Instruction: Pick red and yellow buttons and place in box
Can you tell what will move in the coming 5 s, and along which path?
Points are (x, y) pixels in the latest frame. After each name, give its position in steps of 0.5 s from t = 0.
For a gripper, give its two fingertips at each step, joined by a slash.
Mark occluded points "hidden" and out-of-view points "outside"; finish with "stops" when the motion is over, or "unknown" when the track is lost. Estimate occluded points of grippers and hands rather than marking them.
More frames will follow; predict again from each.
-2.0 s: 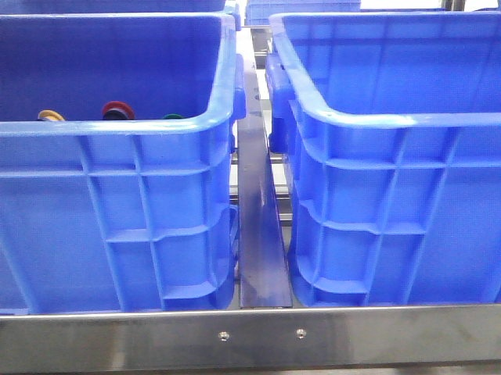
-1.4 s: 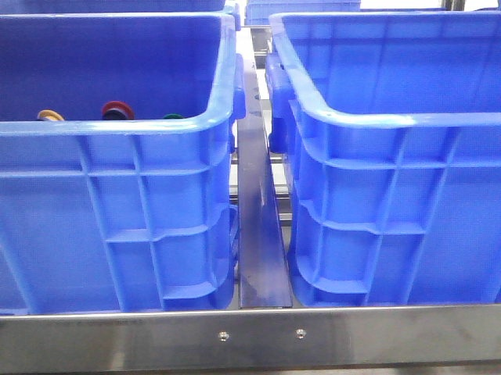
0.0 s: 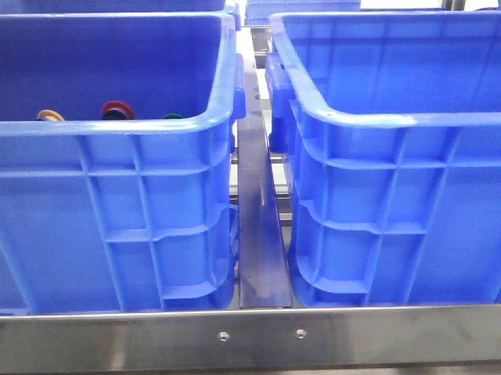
red push button: (117, 118) (117, 118) (117, 118) (117, 118) (117, 118) (117, 118) (117, 118) hidden (106, 83) (112, 12) hidden
left gripper: outside outside (54, 70)/(122, 60) (76, 105)/(140, 103) (80, 120)/(141, 120) (82, 128)/(142, 128) (82, 132)/(139, 132) (81, 142)/(123, 140) (83, 109)/(112, 104) (85, 42)/(116, 35) outside

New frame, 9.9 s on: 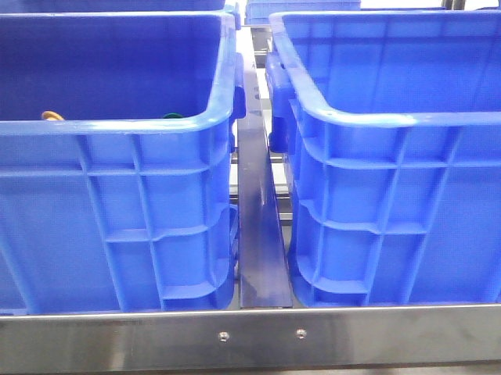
red push button: hidden hidden (462, 28) (423, 97) (404, 116) stops
right gripper: outside outside (452, 11)/(484, 15) (406, 87)/(438, 89) (386, 111)/(417, 114) (376, 111)/(431, 115) (377, 84)/(445, 87) outside outside outside outside

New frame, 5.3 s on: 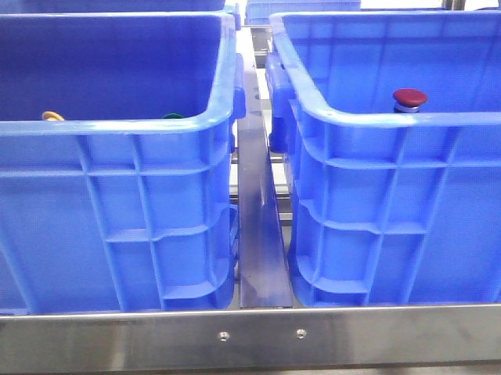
yellow push button: (48, 126) (48, 126) (48, 126) (48, 126) (39, 89) (27, 34) hidden hidden hidden hidden hidden
left gripper: outside outside outside (5, 146)/(37, 153) (6, 112)/(30, 117) (0, 59)/(22, 62) outside outside outside outside outside

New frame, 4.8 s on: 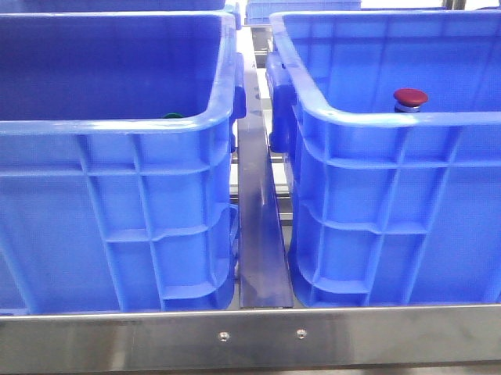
yellow push button: hidden hidden hidden hidden hidden hidden (497, 107) (487, 116) stops
right gripper: outside outside outside outside outside outside (475, 95)/(499, 98) (460, 109)/(498, 112) (462, 113)/(499, 116) (465, 87)/(499, 90) (475, 45)/(499, 48)

